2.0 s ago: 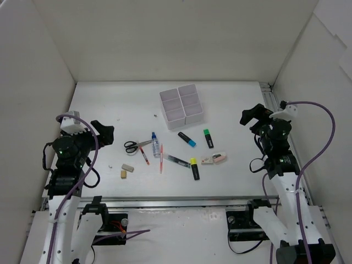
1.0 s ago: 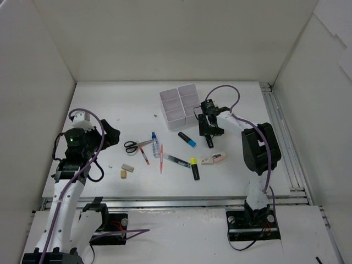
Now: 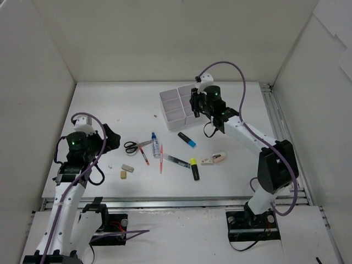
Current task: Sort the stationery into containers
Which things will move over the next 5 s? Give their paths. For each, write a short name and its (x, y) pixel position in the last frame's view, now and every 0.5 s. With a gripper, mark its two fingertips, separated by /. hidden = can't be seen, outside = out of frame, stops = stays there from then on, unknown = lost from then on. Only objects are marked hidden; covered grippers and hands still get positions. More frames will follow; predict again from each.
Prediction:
green-capped highlighter: (196, 106) (165, 83) (166, 86) hidden hidden hidden hidden hidden hidden hidden hidden
robot's left gripper: (100, 142)/(119, 136) (100, 142)/(119, 136) (101, 141)/(120, 136) (118, 135)/(137, 137) (168, 111)/(174, 131) (188, 133)/(182, 151) (192, 134)/(185, 149) (191, 146)/(186, 153) (192, 149)/(184, 157) (191, 145)/(182, 156) (190, 138)/(180, 148)
robot's right gripper: (191, 101)/(195, 100) (163, 79)/(167, 77) (164, 83)/(169, 82) (162, 90)/(179, 84) (220, 99)/(242, 103) (242, 126)/(264, 134) (238, 130)/(261, 137) (244, 130)/(266, 137) (245, 130)/(268, 137) (243, 131)/(265, 138) (239, 131)/(261, 138)

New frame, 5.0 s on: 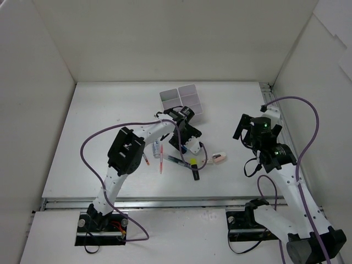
blue-capped highlighter: (182, 144) hidden hidden hidden (179, 93) (169, 79) (174, 83) hidden hidden (167, 100) (167, 100)
robot's left gripper: (190, 138)/(180, 148) (185, 147)/(178, 151) (181, 158)/(177, 159) (194, 149)/(191, 152) (193, 102)/(193, 107) (173, 71)/(175, 73) (176, 75)/(179, 77) (169, 81)/(180, 87) (157, 80)/(176, 86) (129, 142)/(150, 141) (123, 143)/(144, 140)
robot's right gripper: (239, 130)/(261, 138) (237, 132)/(259, 138) (237, 131)/(259, 138) (238, 131)/(260, 137) (239, 132)/(261, 139) (239, 135)/(261, 142) (240, 135)/(261, 142) (237, 135)/(259, 141) (198, 155)/(218, 152) (187, 163)/(202, 160) (190, 164)/(197, 163)

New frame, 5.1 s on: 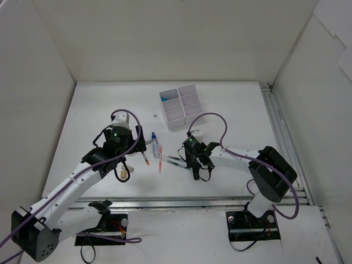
yellow-capped highlighter: (195, 169) (193, 150) (181, 92) (169, 86) (171, 91) hidden (174, 98) stops
green gel pen: (177, 164) (177, 164) (177, 164) (177, 164) (177, 164) (177, 164) (177, 163) (177, 158) (178, 157) hidden hidden
robot's left gripper: (123, 143)/(144, 140) (119, 142)/(140, 140) (111, 144)/(132, 139) (108, 148)/(127, 142) (108, 150)/(128, 144) (111, 150)/(130, 144) (111, 150)/(131, 146) (110, 152)/(130, 147) stops
robot's right gripper: (190, 164)/(197, 163) (189, 147)/(194, 146) (179, 82)/(184, 82) (169, 78)/(174, 78) (166, 89)/(176, 88) (163, 101)/(182, 95) (173, 157)/(184, 143) (176, 157)/(181, 151) (178, 157)/(182, 152) (174, 160)/(178, 154) (173, 161)/(176, 155)

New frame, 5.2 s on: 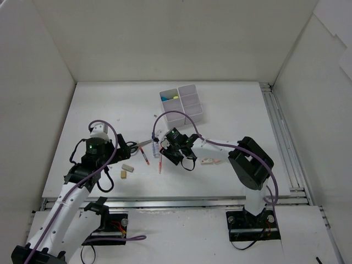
green gel pen: hidden hidden hidden (176, 157) (177, 138) (185, 85) (186, 85) (186, 86) hidden (184, 94) (184, 94)
robot's left gripper: (109, 153)/(129, 148) (110, 153)/(129, 148) (110, 154)/(129, 149) (109, 154)/(129, 148) (109, 153)/(129, 148) (111, 148)/(131, 143) (113, 147)/(132, 142) (112, 145)/(131, 140) (109, 148)/(129, 142) (108, 152)/(127, 146) (108, 154)/(127, 149)
robot's right gripper: (173, 160)/(177, 155) (174, 156)/(179, 149) (174, 161)/(180, 153) (173, 157)/(174, 156) (172, 132)/(173, 130) (185, 77)/(187, 77) (188, 75)/(189, 74) (180, 91)/(192, 87) (169, 108)/(185, 95) (177, 156)/(188, 141) (179, 149)/(180, 147)

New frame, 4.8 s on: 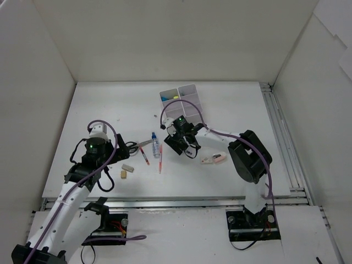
dark blue gel pen: (180, 147) (179, 139) (184, 106) (187, 76) (185, 80) (185, 91) hidden (184, 92) stops
slim orange pen: (161, 159) (161, 159) (161, 159) (161, 159) (161, 159) (161, 159) (161, 159) (161, 159) (160, 161) (161, 164) (165, 169)
robot's left gripper: (108, 154)/(127, 148) (109, 155)/(128, 149) (111, 149)/(131, 143) (112, 145)/(132, 140) (112, 145)/(132, 140) (111, 144)/(131, 138) (109, 145)/(129, 139) (106, 154)/(125, 146) (109, 160)/(128, 153) (111, 160)/(130, 153) (113, 160)/(132, 154)
robot's right gripper: (177, 150)/(184, 142) (178, 148)/(179, 147) (185, 89)/(186, 88) (187, 77)/(188, 77) (186, 80)/(187, 80) (183, 90)/(191, 87) (173, 95)/(191, 88) (164, 154)/(183, 148) (158, 168)/(177, 161) (158, 162)/(177, 159) (164, 159)/(177, 159)

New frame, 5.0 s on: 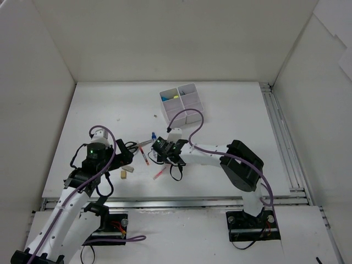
slim orange pen: (164, 169) (171, 173) (176, 152) (182, 108) (189, 77) (189, 82) (187, 91) stops
clear bottle with blue cap: (156, 145) (156, 145) (156, 145) (156, 145) (156, 145) (156, 145) (156, 145) (156, 145) (156, 145) (157, 145) (178, 159)
black-handled scissors: (136, 146) (136, 146) (136, 146) (136, 146) (136, 146) (136, 146) (136, 146) (136, 146) (136, 146) (139, 147) (151, 148)
robot's left gripper: (113, 160)/(132, 154) (113, 159)/(131, 153) (113, 160)/(132, 154) (114, 159)/(133, 154) (117, 159)/(135, 153) (118, 155)/(136, 148) (124, 155)/(143, 148) (131, 156)/(149, 148) (141, 155)/(146, 152) (141, 156)/(142, 155) (147, 162)/(148, 161)
robot's right gripper: (163, 158)/(177, 159) (171, 165)/(176, 165) (174, 158)/(176, 157) (189, 85)/(191, 85) (186, 67)/(187, 66) (186, 72)/(187, 71) (179, 79)/(197, 73) (197, 101)/(218, 101) (207, 119)/(228, 122) (206, 125)/(227, 126) (194, 132)/(214, 129)

